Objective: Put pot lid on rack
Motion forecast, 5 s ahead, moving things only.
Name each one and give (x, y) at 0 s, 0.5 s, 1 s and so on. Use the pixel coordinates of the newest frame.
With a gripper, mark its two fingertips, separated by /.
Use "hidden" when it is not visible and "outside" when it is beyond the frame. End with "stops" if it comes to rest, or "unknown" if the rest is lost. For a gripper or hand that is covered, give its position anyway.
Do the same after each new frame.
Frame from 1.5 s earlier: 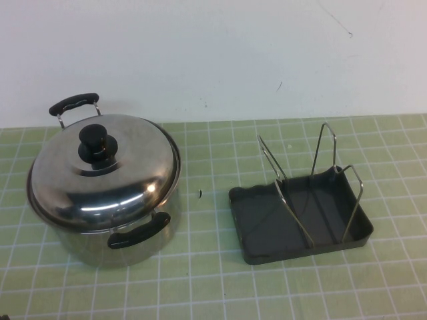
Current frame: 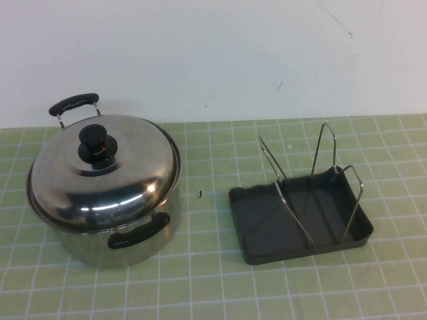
steel pot lid with black knob: (103, 169) (103, 169) (103, 169) (107, 157) (117, 126) (221, 90) (319, 102) (376, 124) (412, 122) (410, 104) (345, 109)
robot's left gripper: outside outside (63, 115)/(105, 117) (100, 123)/(120, 125) (87, 62)/(105, 64) outside/(196, 4) outside outside/(406, 7) (380, 44)/outside (253, 66)/(281, 86) (185, 143)/(185, 144)
robot's right gripper: outside outside outside outside outside outside outside outside outside outside (327, 81)/(328, 81)

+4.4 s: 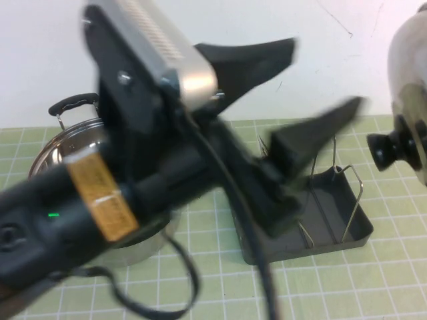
steel pot lid with black knob: (419, 103) (361, 108) (308, 129) (299, 157) (305, 162) stops
robot's left gripper: (287, 47)/(344, 89) (185, 133)/(185, 133) (186, 174)/(186, 174) (185, 179)/(185, 179) (184, 180)/(184, 180) (180, 182)/(180, 182) (33, 179)/(33, 179) outside (68, 272)/(68, 272) (69, 274)/(69, 274) (25, 278)/(25, 278)
robot's right gripper: outside (355, 80)/(355, 79) (291, 116)/(292, 115) (278, 139)/(279, 139) (273, 137)/(287, 132) (293, 73)/(304, 66) (408, 73)/(409, 72) outside outside outside outside

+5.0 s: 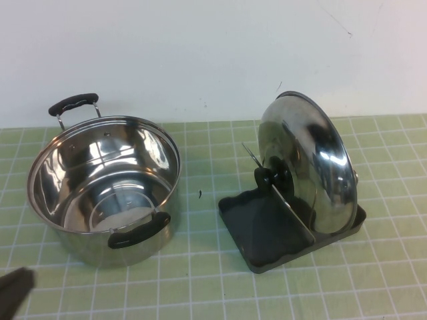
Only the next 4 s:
robot's left gripper: (25, 278)/(25, 278) outside outside stops

